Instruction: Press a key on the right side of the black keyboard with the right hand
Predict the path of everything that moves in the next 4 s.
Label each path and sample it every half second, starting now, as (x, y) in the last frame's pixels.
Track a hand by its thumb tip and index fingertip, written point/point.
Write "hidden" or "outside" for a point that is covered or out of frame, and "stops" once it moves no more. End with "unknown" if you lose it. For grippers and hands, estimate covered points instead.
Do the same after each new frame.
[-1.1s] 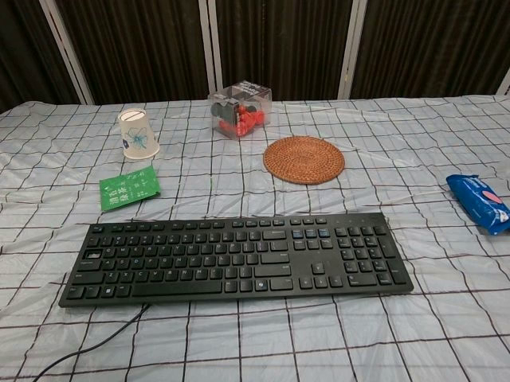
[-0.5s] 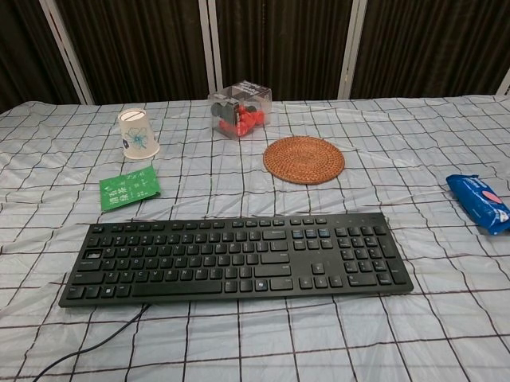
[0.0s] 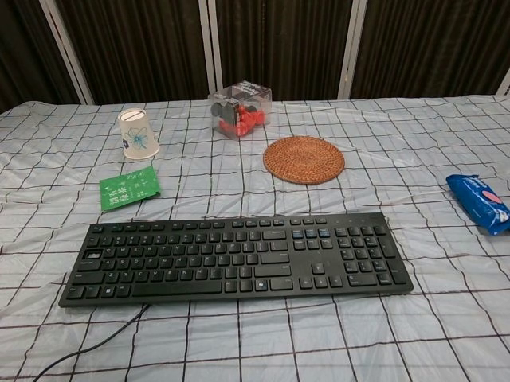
five-fingered robot hand: outside (490, 231)/(465, 124) (404, 284)/(339, 192) (368, 298)/(318, 236) (361, 308)/(321, 260) (356, 312)/(319, 267) (355, 314)/(318, 269) (370, 280)/(331, 225) (394, 222)/(352, 153)

